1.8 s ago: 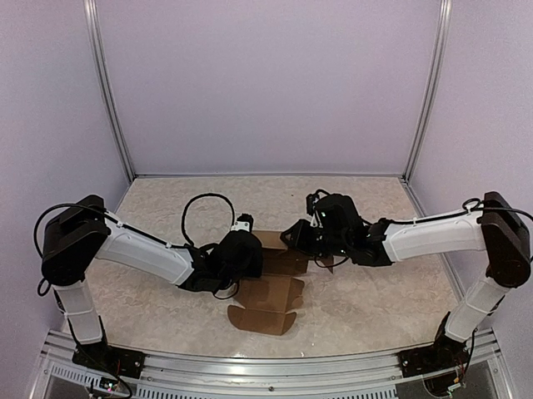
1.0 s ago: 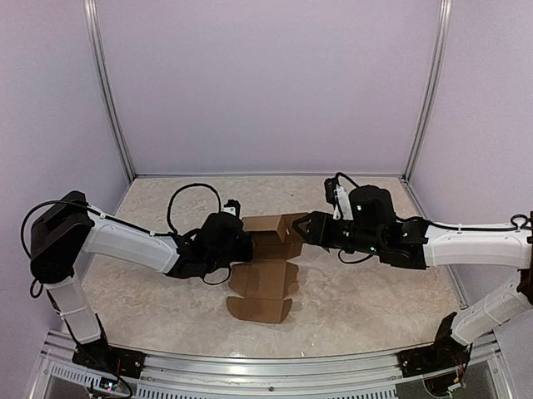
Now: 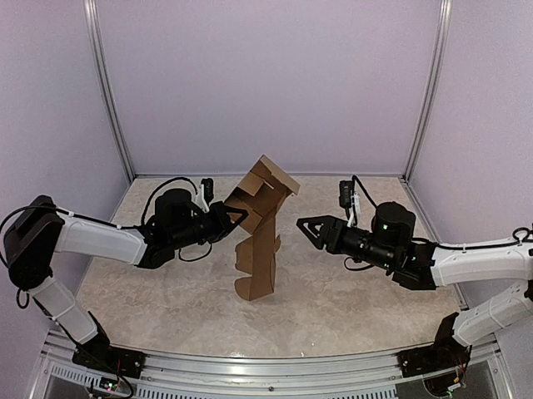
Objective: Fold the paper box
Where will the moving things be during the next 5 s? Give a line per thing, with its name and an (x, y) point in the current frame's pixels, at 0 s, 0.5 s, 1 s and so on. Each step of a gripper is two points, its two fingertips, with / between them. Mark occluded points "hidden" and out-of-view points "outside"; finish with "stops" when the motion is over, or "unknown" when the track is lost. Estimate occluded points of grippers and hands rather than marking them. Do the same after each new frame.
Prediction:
brown cardboard box: (261, 223) (262, 227) (264, 231) (265, 235) (264, 238) (260, 243) (256, 255) (253, 265) (252, 267) (249, 267) (246, 266)
robot's left gripper: (245, 213)/(245, 213) (249, 218)/(250, 218) (249, 218)/(250, 218) (248, 215)/(249, 214) (248, 215)/(248, 215) (240, 214)/(241, 213) (238, 225)/(239, 225) (239, 233)/(240, 233) (240, 234)/(241, 234) (238, 232)/(239, 232) (231, 234)/(232, 234)
robot's right gripper: (299, 221)/(309, 224) (282, 210)/(289, 216) (280, 212)/(285, 218) (281, 219)/(283, 221) (291, 224)/(298, 228) (319, 235)/(331, 230) (311, 214)/(324, 202) (295, 233)/(304, 220) (287, 245)/(295, 234) (264, 249)/(274, 237) (254, 246)/(270, 233)

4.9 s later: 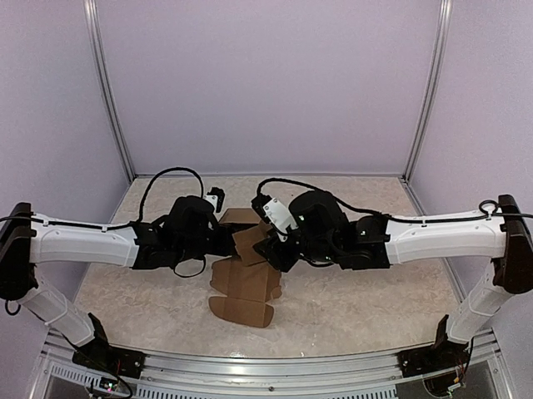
brown cardboard box: (246, 265) (247, 269) (248, 272) (247, 271) (244, 272) (249, 275) (257, 283) (258, 293) stops
robot's left gripper: (232, 233)/(233, 233) (233, 233)/(234, 233) (236, 238)/(238, 238) (233, 237)/(235, 237) (227, 240)/(240, 240) (211, 247)/(239, 248) (194, 236)/(225, 240) (195, 230)/(225, 235) (209, 246)/(240, 254) (215, 250)/(243, 257) (216, 250)/(244, 256)
robot's right gripper: (255, 248)/(269, 234) (255, 234)/(276, 222) (257, 230)/(274, 222) (258, 226)/(271, 220) (254, 227)/(265, 222) (257, 229)/(266, 224) (254, 238)/(260, 233) (243, 247)/(248, 243) (243, 256)/(247, 252) (245, 268)/(256, 256) (250, 269)/(260, 259)

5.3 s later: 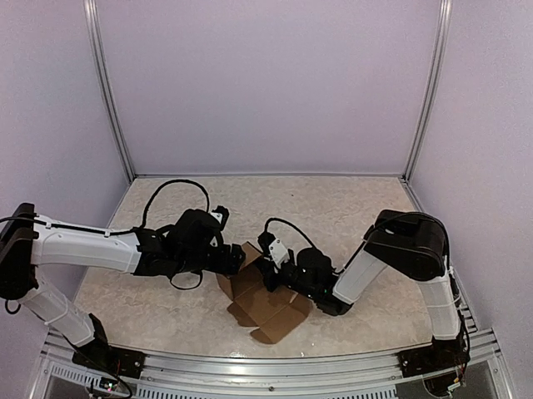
brown cardboard box: (261, 296) (261, 294) (261, 297) (262, 296) (264, 294) (262, 296) (261, 298) (264, 298) (269, 300) (273, 306) (273, 306)
robot's left gripper: (217, 251)/(245, 256) (213, 245)/(243, 249) (204, 244)/(218, 242) (227, 268)/(235, 266) (231, 268)/(237, 266) (231, 268)/(237, 267) (234, 267)/(240, 266) (238, 267)/(243, 265) (237, 271)/(242, 270) (229, 271)/(235, 271) (212, 250)/(219, 251)
robot's right gripper: (250, 258)/(253, 256) (248, 257)/(249, 256) (246, 263)/(247, 263) (245, 262)/(246, 262) (241, 261)/(245, 258) (241, 261)/(242, 260) (241, 260)/(242, 260) (245, 261)/(246, 261) (247, 271)/(254, 265) (250, 275)/(261, 265) (257, 280)/(270, 263)

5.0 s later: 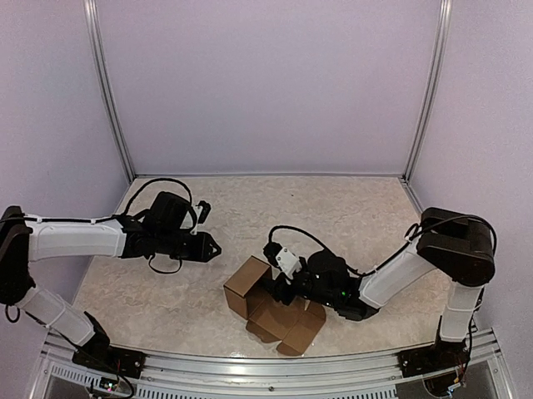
brown cardboard box: (273, 306) (273, 306) (273, 306) (273, 306) (273, 306) (273, 306) (273, 306) (271, 296) (273, 280) (291, 270) (306, 265)
robot's left gripper: (213, 251)/(220, 251) (235, 257)/(237, 258) (247, 279)/(247, 279) (248, 283)/(249, 283) (245, 270)/(251, 273) (229, 232)/(246, 241) (203, 199)/(226, 208) (182, 206)/(207, 210) (175, 207)/(201, 211) (192, 219)/(217, 224) (217, 231)/(242, 237)
robot's right gripper: (256, 279)/(269, 263) (270, 285)/(281, 265) (286, 287)/(298, 268) (293, 291)/(306, 273) (305, 293)/(321, 278) (315, 307)/(331, 299) (314, 317)/(321, 313) (310, 306)/(310, 306) (310, 267)/(310, 267) (326, 241)/(326, 241) (331, 234)/(331, 233)

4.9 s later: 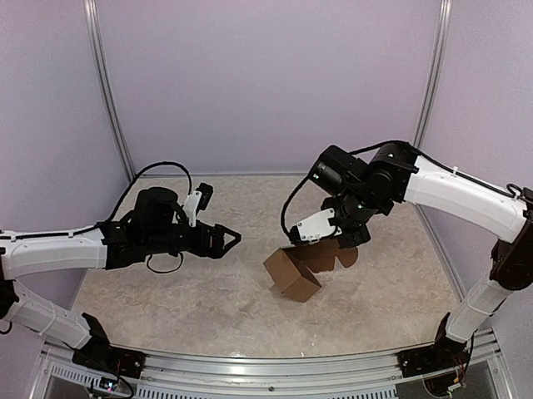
brown cardboard box: (306, 266) (300, 255) (278, 252) (281, 258) (283, 261) (283, 261) (283, 261) (283, 261) (285, 257) (288, 257) (283, 247)
robot's left gripper: (214, 231)/(239, 237) (230, 240)/(255, 245) (233, 249)/(258, 254) (236, 262)/(260, 266) (232, 264)/(256, 268) (227, 267)/(250, 272) (225, 272)/(249, 284) (220, 255)/(247, 268) (216, 253)/(243, 266) (215, 250)/(243, 264) (225, 237)/(252, 253)
robot's right gripper: (332, 237)/(332, 236) (313, 225)/(313, 225) (294, 222)/(293, 221) (292, 223)/(288, 214) (302, 222)/(298, 200) (331, 230)/(344, 208) (323, 261)/(337, 244) (313, 254)/(323, 238) (310, 244)/(314, 237) (311, 239)/(311, 239) (306, 233)/(306, 233)

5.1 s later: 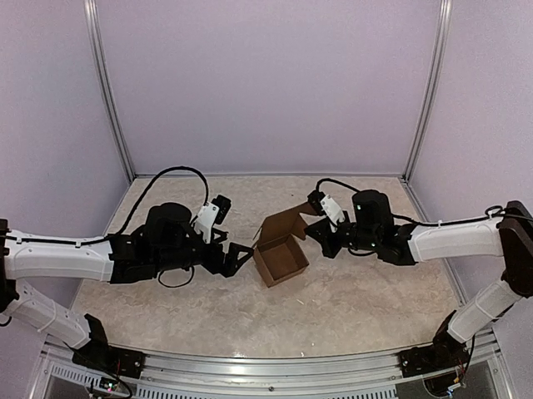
brown cardboard box: (282, 245) (279, 244) (278, 245) (273, 246) (272, 246) (271, 247) (274, 251) (276, 255) (268, 259) (262, 259) (264, 262)
robot's left gripper: (226, 236)/(253, 252) (226, 237)/(252, 252) (234, 234)/(253, 245) (248, 236)/(257, 241) (249, 239)/(251, 240) (250, 237)/(250, 237) (252, 242)/(252, 242) (256, 250)/(257, 250) (254, 248)/(254, 248) (251, 243)/(252, 243) (251, 253)/(252, 253)
robot's right gripper: (306, 231)/(306, 230) (305, 235)/(305, 235) (304, 240)/(305, 240) (300, 241)/(301, 241) (299, 241)/(300, 241) (293, 243)/(293, 243) (288, 248)/(289, 248) (291, 256)/(291, 256) (289, 265)/(289, 265) (286, 263)/(287, 263) (284, 265)/(285, 265)

